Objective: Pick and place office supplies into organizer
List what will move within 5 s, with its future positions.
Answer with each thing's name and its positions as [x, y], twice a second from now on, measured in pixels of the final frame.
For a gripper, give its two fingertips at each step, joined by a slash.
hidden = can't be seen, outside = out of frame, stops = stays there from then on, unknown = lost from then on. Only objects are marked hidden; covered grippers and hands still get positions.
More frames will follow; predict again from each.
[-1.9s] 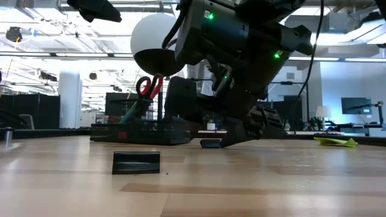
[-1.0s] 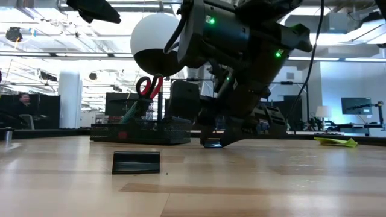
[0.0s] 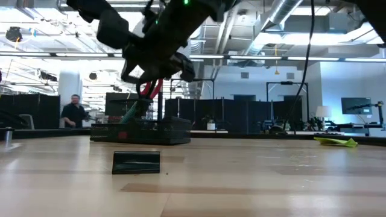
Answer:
black binder clip: [133, 80] [131, 93] [129, 107] hidden hidden hidden hidden hidden hidden hidden hidden
robot's right gripper: [124, 77]/[135, 82] [120, 95]/[131, 100] [124, 104]/[134, 109] [119, 101]/[138, 109] [133, 75]/[156, 81] [132, 59]/[162, 78] [130, 74]/[154, 90] [139, 72]/[152, 81] [120, 79]/[132, 86] [57, 56]/[75, 73] [113, 110]/[129, 120]

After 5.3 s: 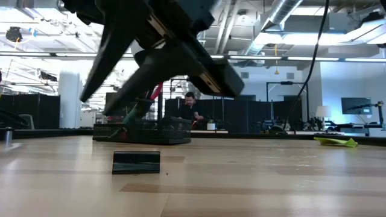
black binder clip: [136, 163] [136, 163] [136, 163] [180, 152] [193, 148] stops
robot's right gripper: [92, 98]/[108, 109] [81, 124]/[83, 125] [107, 178]/[107, 178] [169, 160]/[169, 160] [192, 125]/[192, 125] [192, 114]/[195, 115] [155, 107]/[172, 114] [162, 116]/[176, 122] [177, 132]/[191, 137] [183, 126]/[208, 131] [187, 127]/[211, 132]

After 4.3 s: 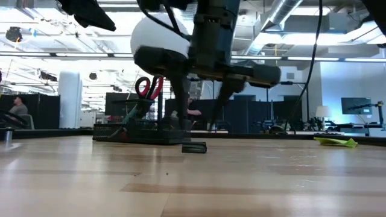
black binder clip: [194, 147] [194, 147] [194, 147] [186, 147] [174, 146] [169, 145] stops
robot's right gripper: [184, 128]/[207, 133] [185, 126]/[208, 131] [182, 126]/[212, 132] [177, 138]/[212, 145] [179, 147]/[213, 153] [170, 140]/[199, 142] [172, 143]/[193, 139] [163, 141]/[181, 137] [161, 133]/[173, 125] [152, 135]/[158, 130] [160, 139]/[162, 134]

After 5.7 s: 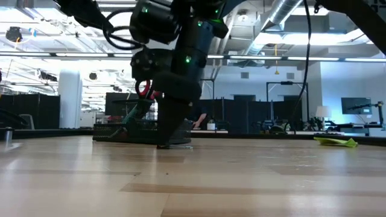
black binder clip: [169, 145] [169, 145] [161, 137] [138, 116] [116, 95] [121, 105] [122, 120] hidden hidden hidden hidden
robot's right gripper: [162, 145]/[164, 141] [156, 154]/[159, 149] [159, 154]/[162, 151] [115, 126]/[122, 126] [100, 85]/[109, 87] [107, 81]/[115, 83] [116, 89]/[125, 89] [120, 78]/[128, 79] [243, 38]/[247, 37] [306, 87]/[311, 84] [327, 122]/[332, 116]

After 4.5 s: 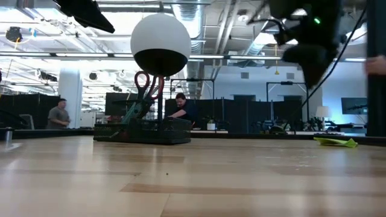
yellow sticky notes: [336, 142] [336, 142] [336, 142] [336, 142] [333, 141] [276, 121] [182, 81] [169, 104] [164, 119] [163, 131] [163, 133]
robot's left gripper: [114, 31]/[112, 29] [114, 31]/[112, 29] [114, 31]/[112, 29] [114, 31]/[112, 29] [114, 31]/[112, 29] [114, 31]/[112, 29] [114, 31]/[112, 29] [114, 31]/[112, 29] [114, 31]/[112, 29] [114, 31]/[112, 29] outside
robot's right gripper: [306, 87]/[311, 84] [327, 122]/[332, 116] [330, 143]/[336, 131] [332, 146]/[334, 133] [328, 144]/[328, 144] [279, 123]/[279, 123] [183, 72]/[183, 72] [173, 100]/[173, 100] [169, 106]/[173, 105] [184, 28]/[188, 28] [279, 5]/[281, 8]

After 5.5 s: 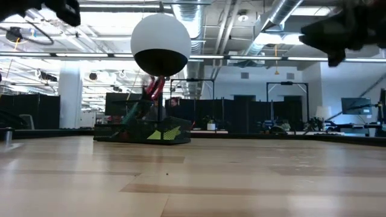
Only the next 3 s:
robot's left gripper: outside [79, 1]/outside [83, 39]/[72, 30] [86, 43]/[76, 35] stops
robot's right gripper: [299, 28]/[296, 35] [310, 34]/[307, 40] [310, 48]/[307, 54] stops

